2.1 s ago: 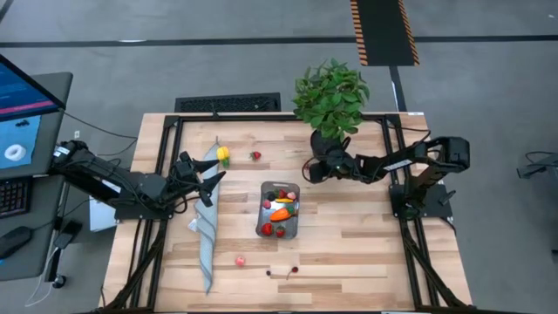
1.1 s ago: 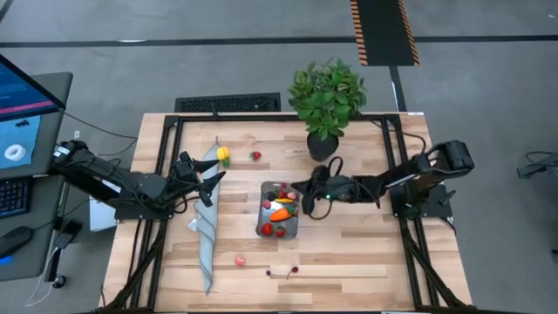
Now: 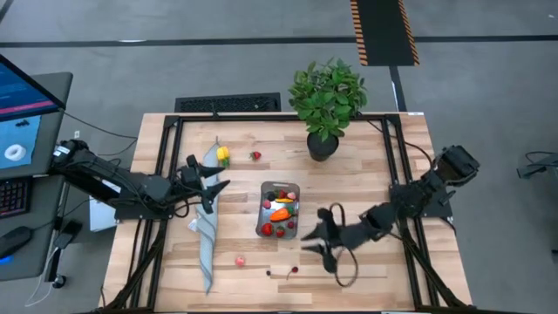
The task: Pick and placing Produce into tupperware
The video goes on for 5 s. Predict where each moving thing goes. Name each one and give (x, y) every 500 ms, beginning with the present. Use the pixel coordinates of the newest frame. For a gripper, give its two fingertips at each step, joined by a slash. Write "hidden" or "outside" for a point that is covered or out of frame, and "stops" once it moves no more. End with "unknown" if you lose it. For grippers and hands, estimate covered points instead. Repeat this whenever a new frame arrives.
dark red cherry: (295, 270) (295, 270) (295, 270) (295, 270) (295, 269) (293, 270) (288, 272) (284, 259) (280, 228) (275, 209) (269, 208)
robot's left gripper: (226, 169)/(230, 180) (226, 169)/(230, 180) (226, 169)/(230, 180) (226, 169)/(230, 180) (226, 169)/(230, 180) (226, 169)/(230, 181) (226, 169)/(230, 181) (226, 169)/(230, 181) (226, 169)/(230, 181) (226, 169)/(230, 180) (231, 193)/(232, 204)
robot's right gripper: (301, 246)/(300, 237) (310, 264)/(310, 255) (303, 277)/(300, 259) (295, 278)/(293, 260) (295, 274)/(294, 262) (295, 277)/(294, 273) (284, 273)/(283, 269) (283, 256)/(283, 251) (278, 215)/(279, 210) (275, 210)/(279, 199) (279, 210)/(283, 196)

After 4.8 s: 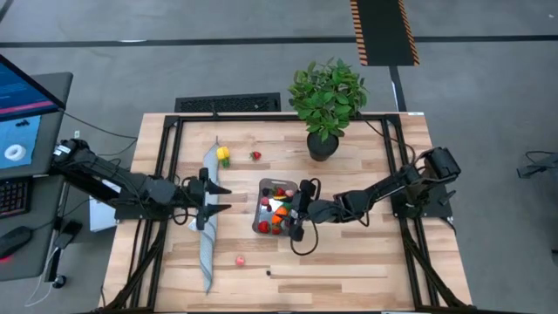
small pink fruit: (240, 261) (240, 261) (240, 261) (240, 261) (240, 261) (240, 260) (247, 256) (261, 252) (266, 222) (269, 201) (267, 198)
robot's left gripper: (232, 192)/(232, 204) (233, 197)/(235, 212) (233, 229)/(235, 245) (241, 251)/(243, 269) (240, 253)/(242, 271) (240, 253)/(241, 264) (244, 257)/(245, 264) (261, 250)/(262, 257) (273, 237)/(272, 245) (271, 196)/(273, 203) (268, 195)/(269, 201)
robot's right gripper: (276, 214)/(280, 200) (293, 203)/(296, 187) (319, 198)/(324, 183) stops

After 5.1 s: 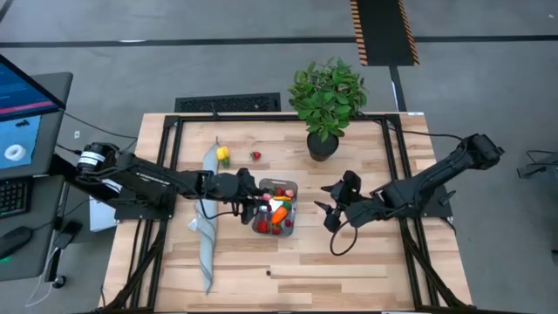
small pink fruit: (267, 197) (262, 209) stops
robot's left gripper: (267, 195)/(268, 201) (265, 191)/(268, 201) (271, 191)/(271, 205) (236, 205)/(232, 222) (230, 196)/(229, 212) (229, 192)/(229, 208) (230, 186)/(231, 201) (234, 192)/(234, 206) (235, 198)/(235, 213) stops
robot's right gripper: (316, 201)/(322, 188) (314, 201)/(321, 187) (305, 221)/(309, 205) (294, 242)/(294, 226) (284, 264)/(283, 248) (278, 269)/(277, 253) (278, 269)/(277, 253) (271, 288)/(271, 271) (270, 279)/(271, 264) (269, 277)/(271, 261) (266, 279)/(268, 264)

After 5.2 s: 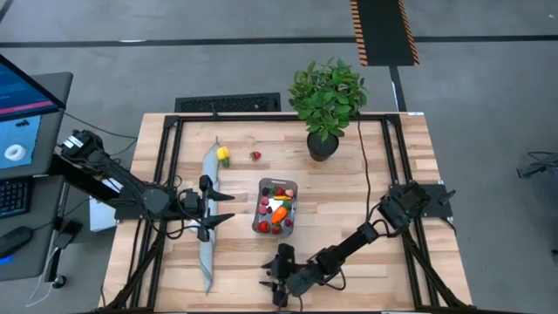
blueberry: (269, 273) (269, 273) (269, 273) (269, 278) (263, 254) (266, 235) (268, 216) (270, 201) stops
robot's left gripper: (235, 199)/(235, 214) (235, 199)/(235, 214) (235, 199)/(235, 214) (235, 199)/(235, 214) (235, 199)/(235, 215) (236, 201)/(236, 216) (235, 198)/(236, 212) (235, 197)/(236, 211) (234, 192)/(236, 206) (241, 181)/(243, 193) (236, 146)/(241, 153)
robot's right gripper: (262, 281)/(265, 266) (268, 286)/(269, 270) (270, 281)/(271, 271) (268, 283)/(268, 278) (261, 257)/(261, 252) (266, 218)/(267, 213) (264, 223)/(267, 209) (269, 226)/(271, 205) (330, 238)/(329, 215) (341, 230)/(342, 210) (349, 250)/(339, 231)

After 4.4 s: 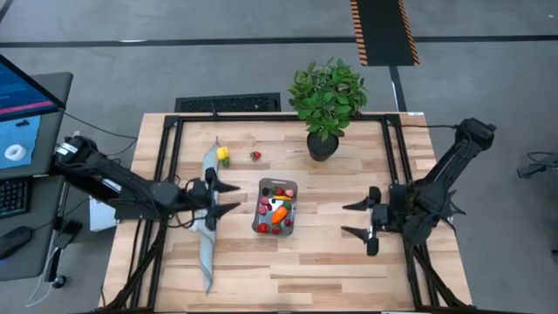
robot's left gripper: (240, 189)/(241, 203) (237, 150)/(242, 157) (231, 142)/(237, 146) (225, 146)/(237, 151) (224, 150)/(236, 153) (217, 150)/(234, 155) (213, 147)/(233, 149) (213, 147)/(233, 147) (211, 146)/(230, 144) (214, 156)/(233, 155) (213, 156)/(231, 155)
robot's right gripper: (342, 227)/(344, 207) (351, 252)/(341, 232) (349, 251)/(340, 232) (348, 249)/(338, 230) (346, 248)/(337, 228) (346, 248)/(337, 229) (346, 250)/(338, 231) stops

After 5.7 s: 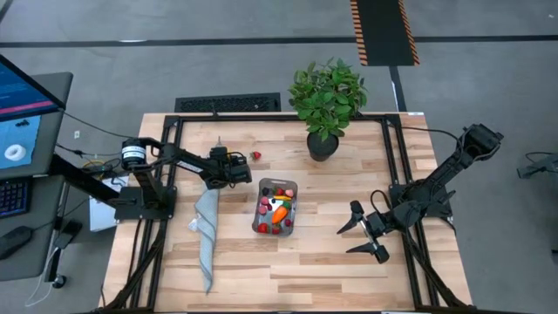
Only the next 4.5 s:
yellow bell pepper: (227, 158) (234, 158) (246, 159) (262, 170) (274, 191) (279, 205) (275, 210) (273, 214) stops
robot's left gripper: (219, 155)/(229, 155) (223, 153)/(233, 153) (241, 148)/(251, 152) (259, 147)/(268, 154) (274, 177)/(281, 187) (274, 202)/(281, 213) (267, 203)/(276, 215) (262, 183)/(271, 194) (257, 167)/(264, 179) (260, 147)/(264, 156)

